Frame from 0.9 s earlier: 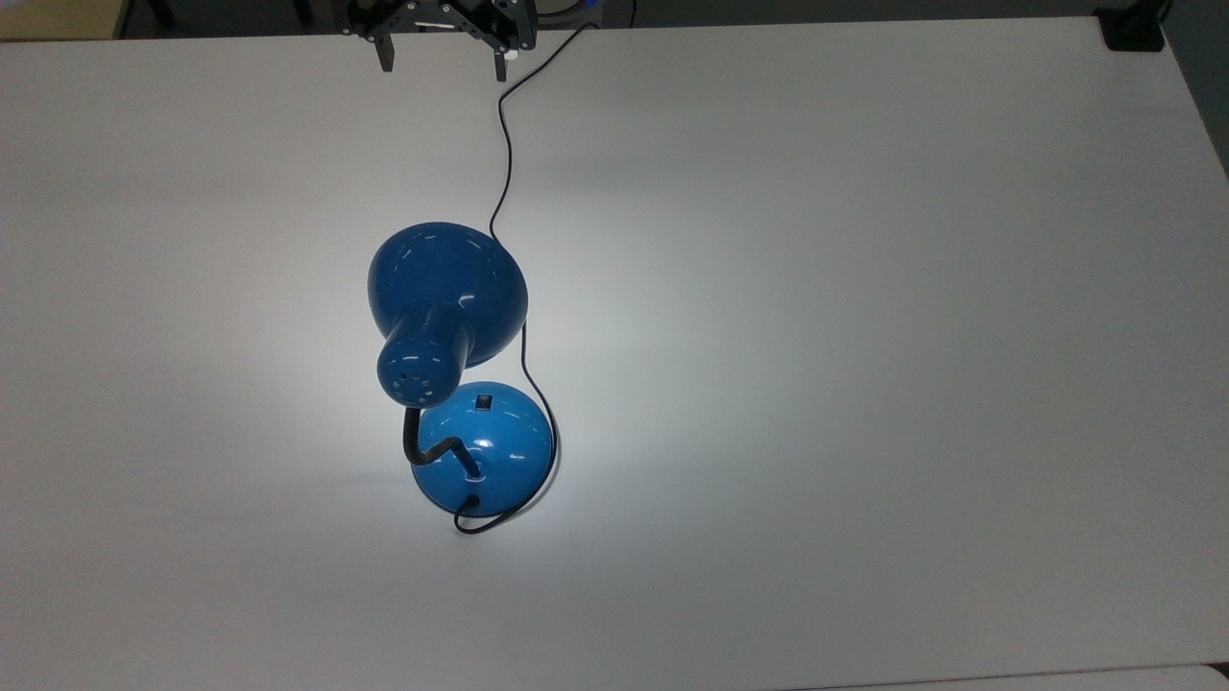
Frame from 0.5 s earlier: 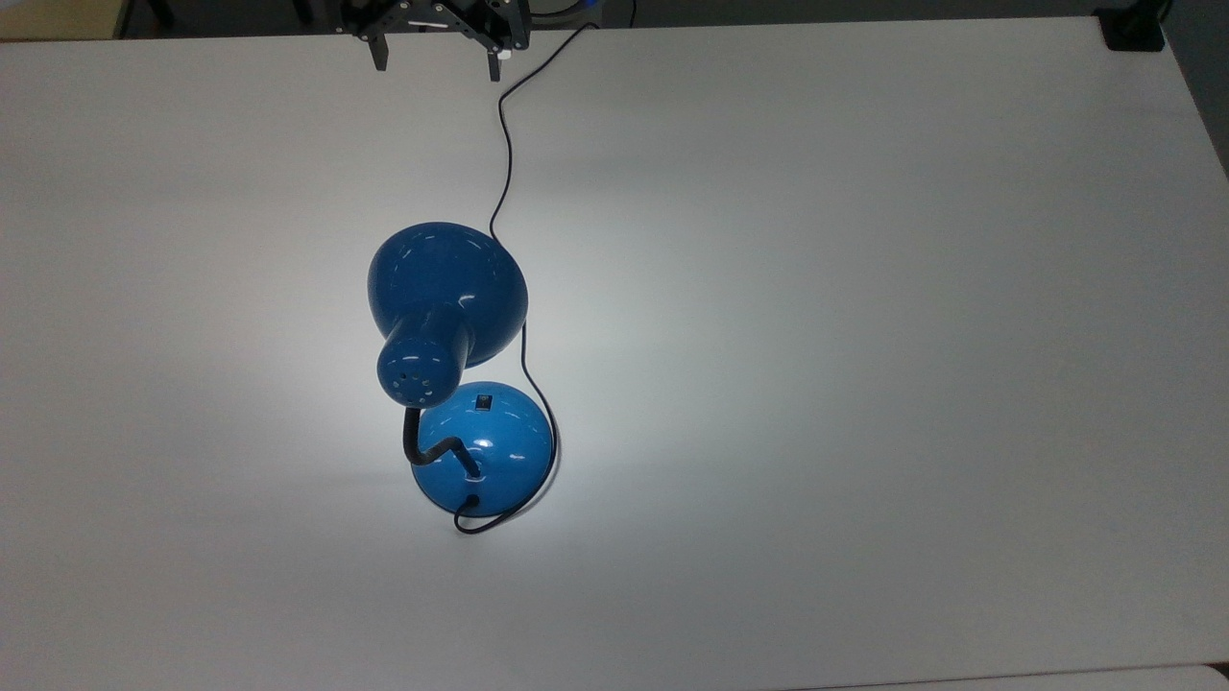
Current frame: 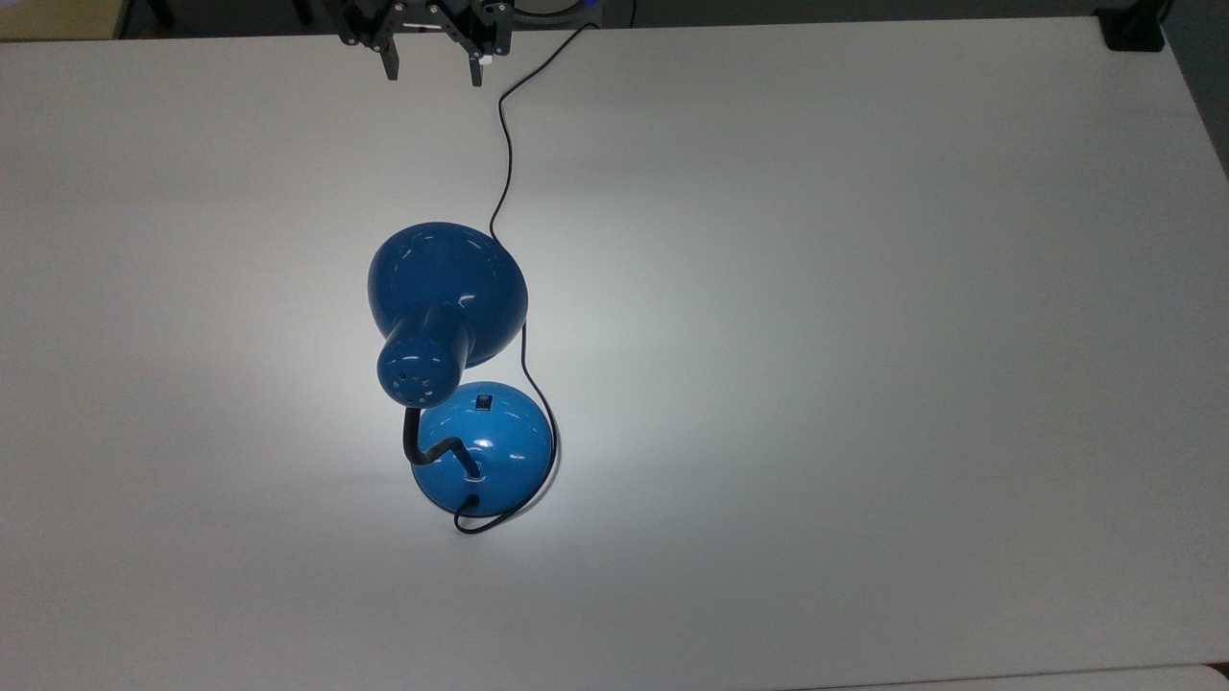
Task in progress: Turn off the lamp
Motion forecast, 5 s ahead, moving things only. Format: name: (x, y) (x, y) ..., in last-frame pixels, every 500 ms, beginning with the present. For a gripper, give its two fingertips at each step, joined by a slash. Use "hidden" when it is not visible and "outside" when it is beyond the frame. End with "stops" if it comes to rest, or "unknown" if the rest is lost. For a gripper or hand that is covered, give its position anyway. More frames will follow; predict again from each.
gripper: (403, 80)/(477, 83) (457, 155)/(458, 155) (460, 289)/(461, 289) (453, 355)/(454, 355) (472, 383)/(473, 383) (484, 397)/(485, 397) (484, 398)/(485, 398) (495, 400)/(495, 400) (501, 401)/(502, 401) (506, 384)/(506, 383) (488, 175)/(507, 174)

